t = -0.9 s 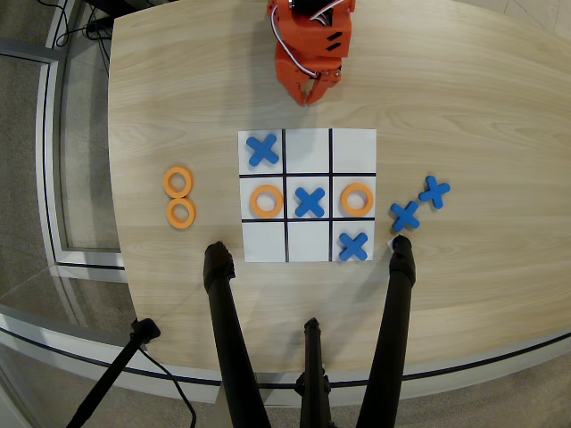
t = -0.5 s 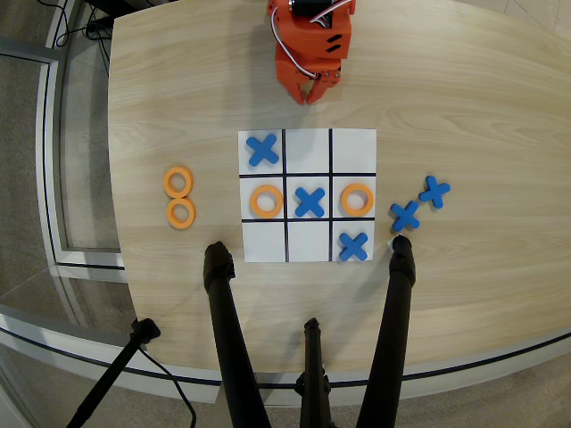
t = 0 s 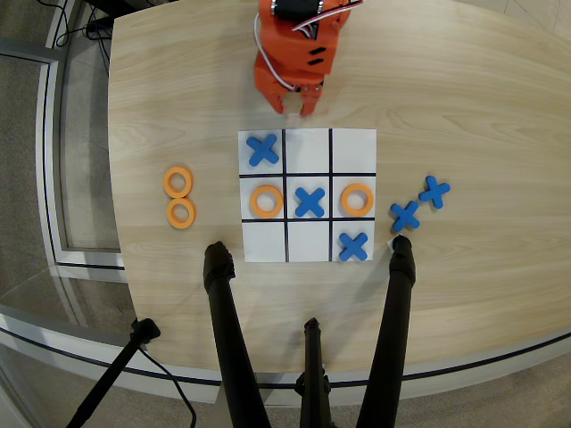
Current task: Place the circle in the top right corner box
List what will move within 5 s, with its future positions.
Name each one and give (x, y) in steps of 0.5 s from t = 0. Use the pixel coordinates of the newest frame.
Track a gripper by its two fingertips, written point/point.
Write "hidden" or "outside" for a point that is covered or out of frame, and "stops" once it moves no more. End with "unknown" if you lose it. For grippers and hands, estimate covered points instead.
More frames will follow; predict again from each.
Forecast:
gripper: (284, 112)/(295, 114) (211, 153)/(224, 160) (180, 178)/(191, 184) (181, 187)/(191, 194) (186, 181)/(196, 187) (195, 144)/(203, 150) (204, 133)/(206, 134) (217, 189)/(220, 190) (280, 236)/(283, 237) (271, 255)/(273, 255) (276, 248)/(279, 249)

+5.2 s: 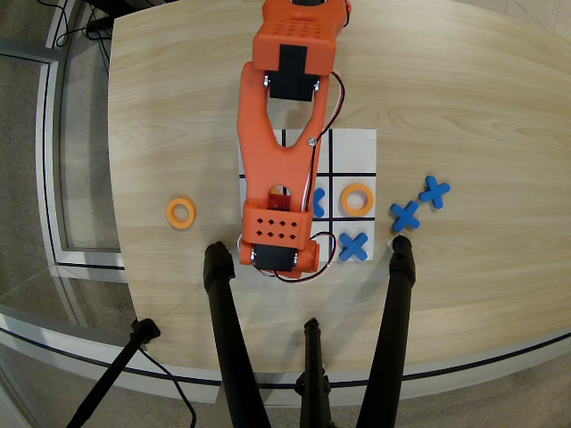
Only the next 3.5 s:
gripper: (276, 249)/(279, 250) (271, 250)/(279, 253) (286, 166)/(297, 168) (297, 103)/(300, 103) (227, 61)/(231, 67) (221, 24)/(220, 30) stops

